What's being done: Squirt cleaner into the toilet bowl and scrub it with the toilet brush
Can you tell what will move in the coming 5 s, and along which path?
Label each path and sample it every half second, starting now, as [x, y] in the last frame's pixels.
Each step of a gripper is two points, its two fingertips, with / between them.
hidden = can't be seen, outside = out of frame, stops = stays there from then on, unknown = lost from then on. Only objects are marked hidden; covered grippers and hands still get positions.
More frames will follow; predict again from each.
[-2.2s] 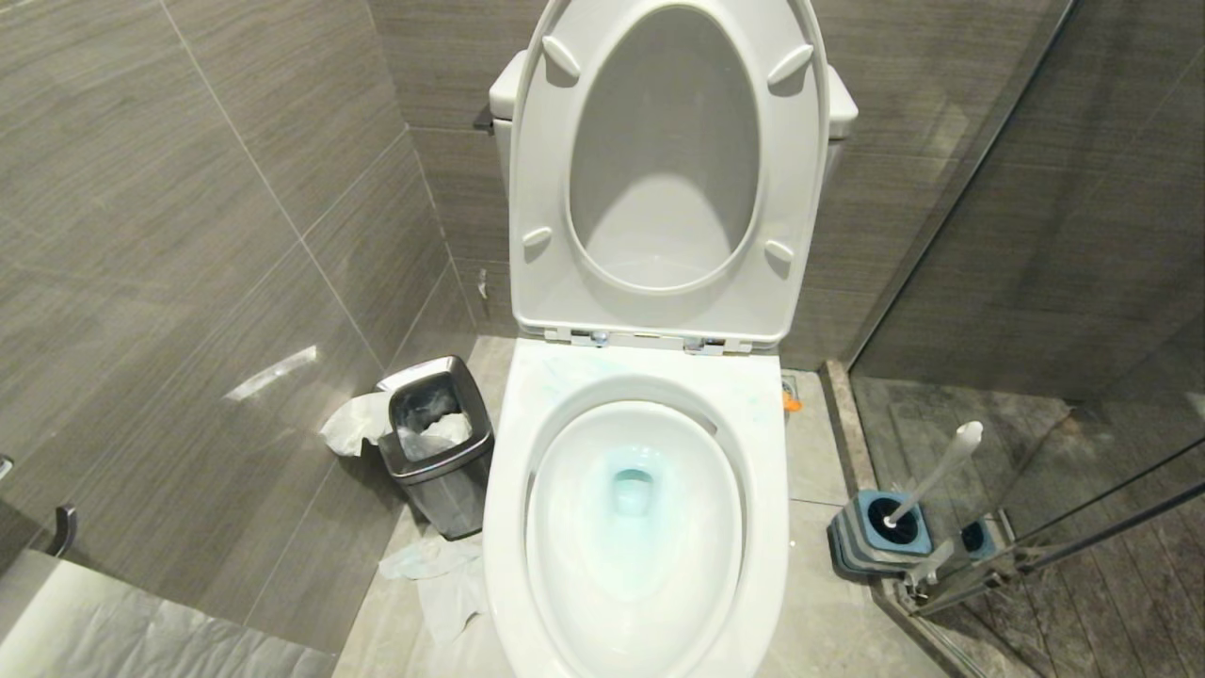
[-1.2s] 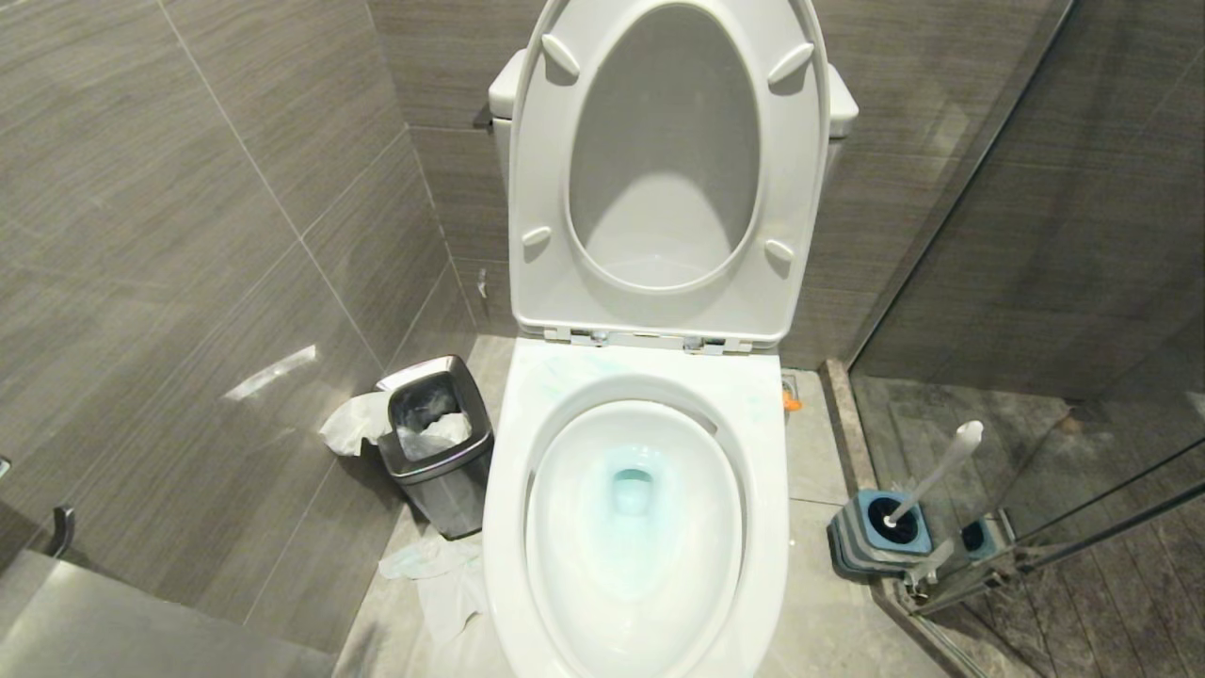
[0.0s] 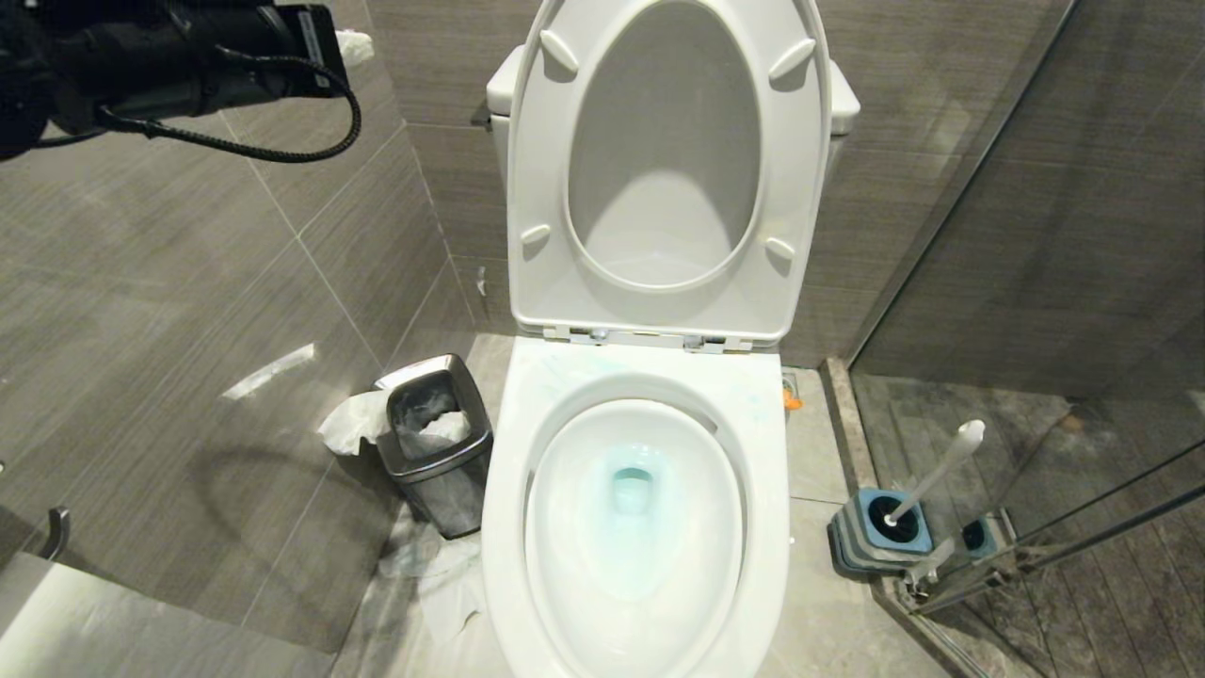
white toilet seat ring: [665, 169] [665, 169] [670, 156] [680, 135] [686, 126] [692, 117] [697, 109] stops
white toilet lid: [666, 158] [666, 158] [672, 145] [682, 126] [688, 116] [695, 106] [700, 98] stops
robot's left gripper: [365, 44]/[367, 44] [377, 28]/[379, 28] [376, 14]/[378, 14] outside outside outside outside outside outside outside outside

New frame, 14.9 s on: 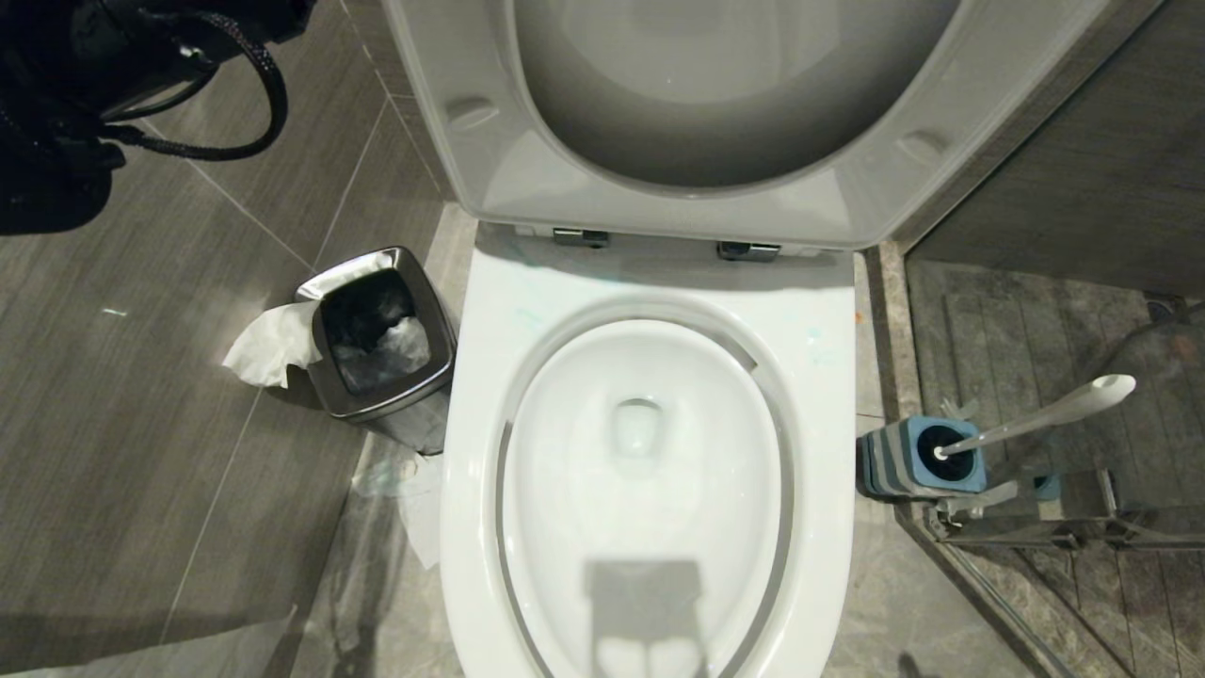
white toilet seat ring: [721, 105] [727, 105] [732, 106] [740, 108] [742, 112] [732, 179] [720, 266] [711, 339] [704, 385] [699, 421] [693, 448]
white toilet lid: [717, 98] [717, 98] [718, 98] [721, 98] [721, 105] [713, 115] [709, 123] [712, 125] [716, 127] [721, 130] [724, 179]
robot's left gripper: outside outside outside outside outside outside outside outside outside [444, 2]/[446, 2] [455, 109]/[457, 109]

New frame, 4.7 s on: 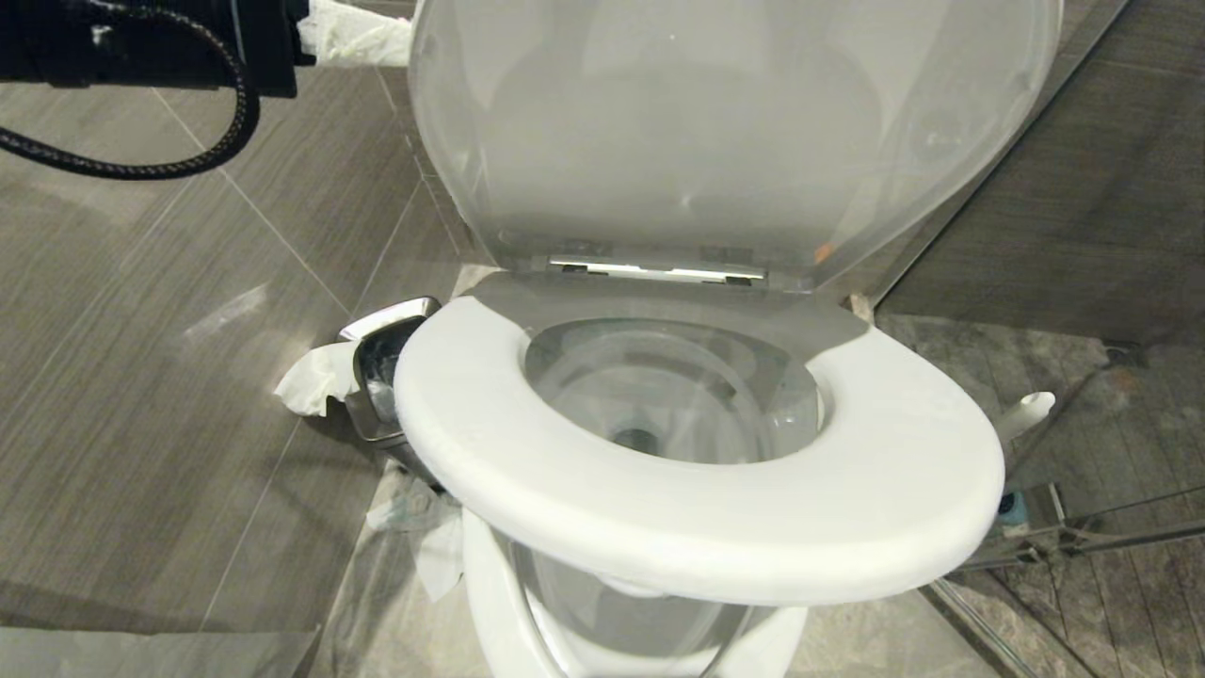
white toilet seat ring: [697, 435] [690, 460] hidden hidden hidden hidden hidden hidden hidden hidden hidden
white toilet lid: [725, 132] [723, 220] [706, 313] [688, 406] [672, 474] [665, 473] [658, 471] stops
robot's left gripper: [441, 51]/[443, 52] [466, 189]/[467, 189] [470, 385]/[471, 387] [474, 470]/[476, 472] [504, 522]/[505, 524] [577, 551]/[579, 553] [576, 610]/[578, 612] [590, 641]/[592, 643] [598, 661]/[600, 664] [598, 664]/[600, 667] [584, 567]/[586, 569]

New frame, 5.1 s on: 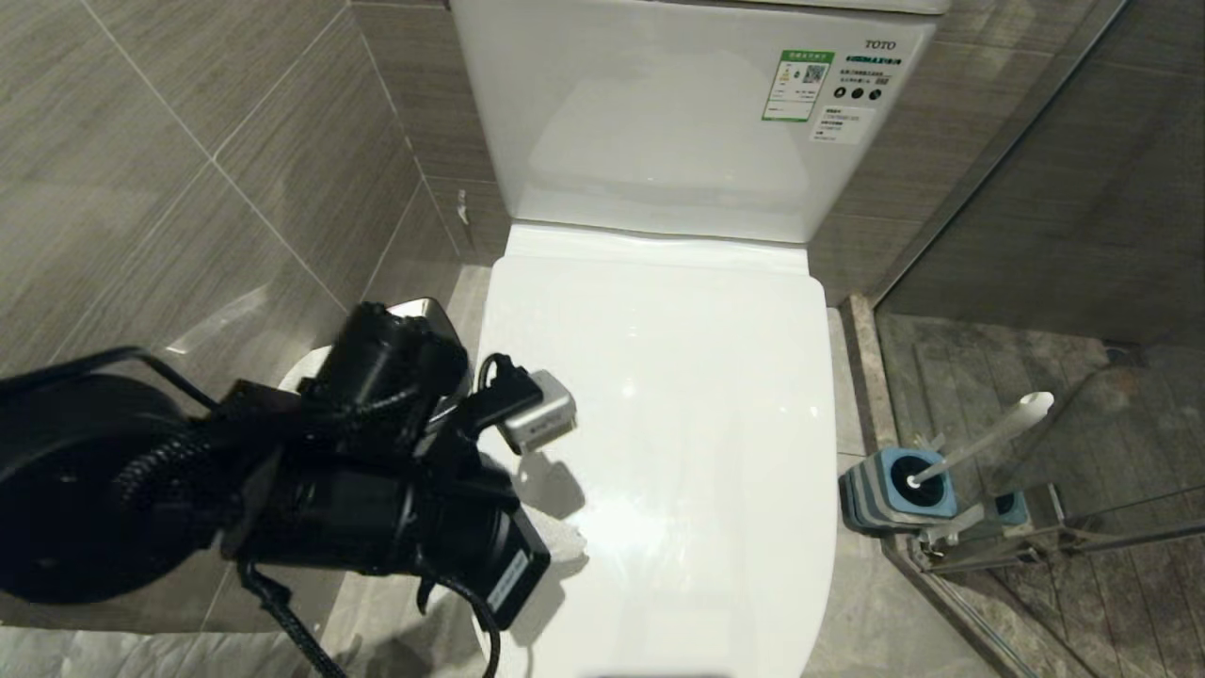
robot's left gripper: [577, 545]/[579, 548] [469, 431]/[471, 432] [371, 257]/[373, 258] [197, 27]/[200, 28] outside outside stops

